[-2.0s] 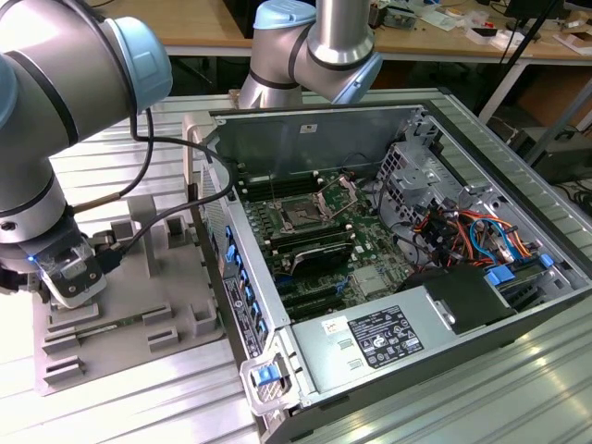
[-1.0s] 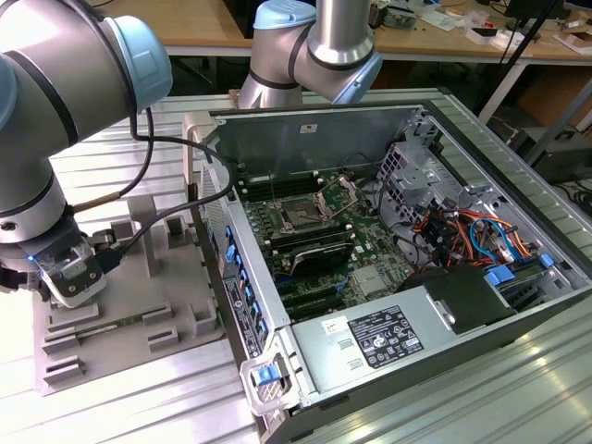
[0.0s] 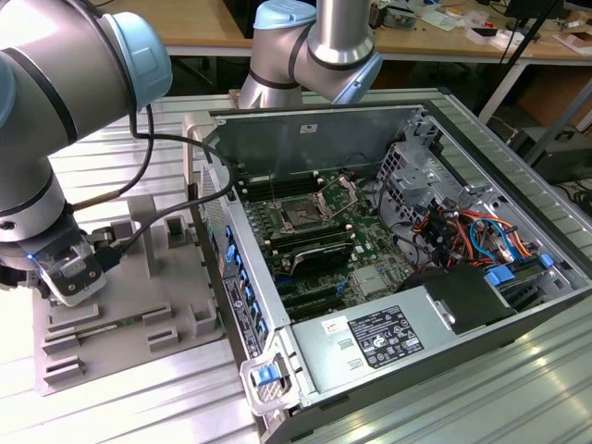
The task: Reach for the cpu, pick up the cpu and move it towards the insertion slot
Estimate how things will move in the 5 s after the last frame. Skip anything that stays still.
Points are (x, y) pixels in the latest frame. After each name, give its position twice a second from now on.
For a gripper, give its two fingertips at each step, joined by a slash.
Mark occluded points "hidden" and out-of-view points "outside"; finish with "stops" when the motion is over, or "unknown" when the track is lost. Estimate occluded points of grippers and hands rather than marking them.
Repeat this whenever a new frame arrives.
square CPU chip: (69, 298) (69, 297) (69, 296) (69, 296) (68, 295) (68, 293) (66, 291) stops

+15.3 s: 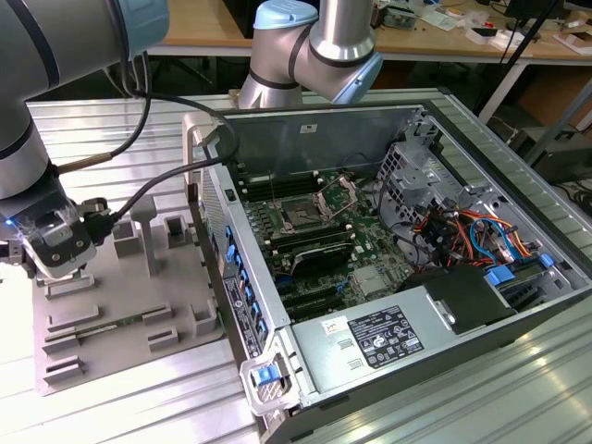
square CPU chip: (57, 269) (57, 268) (56, 267) (56, 265) (55, 264) (55, 263) (54, 261) (53, 260) stops
gripper: (79, 259)/(36, 268) (78, 257)/(36, 266) (78, 256)/(35, 265) (78, 255)/(35, 264) (77, 253)/(34, 262) (77, 252)/(33, 261) (77, 250)/(33, 259) (76, 248)/(32, 257) (75, 247)/(32, 256) stops

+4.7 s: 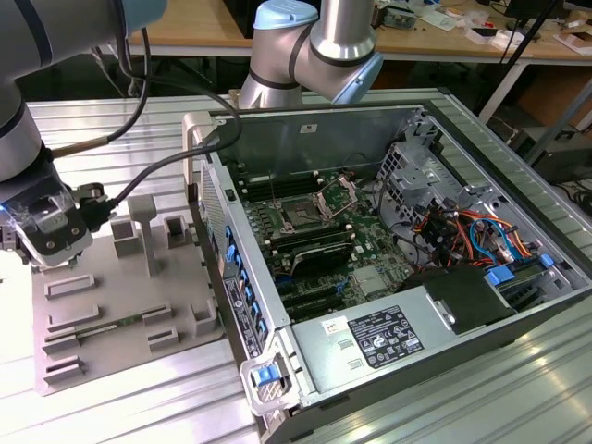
square CPU chip: (52, 256) (52, 255) (51, 254) (51, 253) (50, 252) (50, 251) (49, 249) (49, 248) (48, 246) stops
gripper: (75, 245)/(31, 254) (74, 243)/(30, 252) (74, 241)/(30, 250) (74, 240)/(29, 249) (73, 239)/(29, 247) (73, 237)/(28, 246) (72, 236)/(28, 245) (72, 234)/(27, 242) (71, 232)/(26, 240) stops

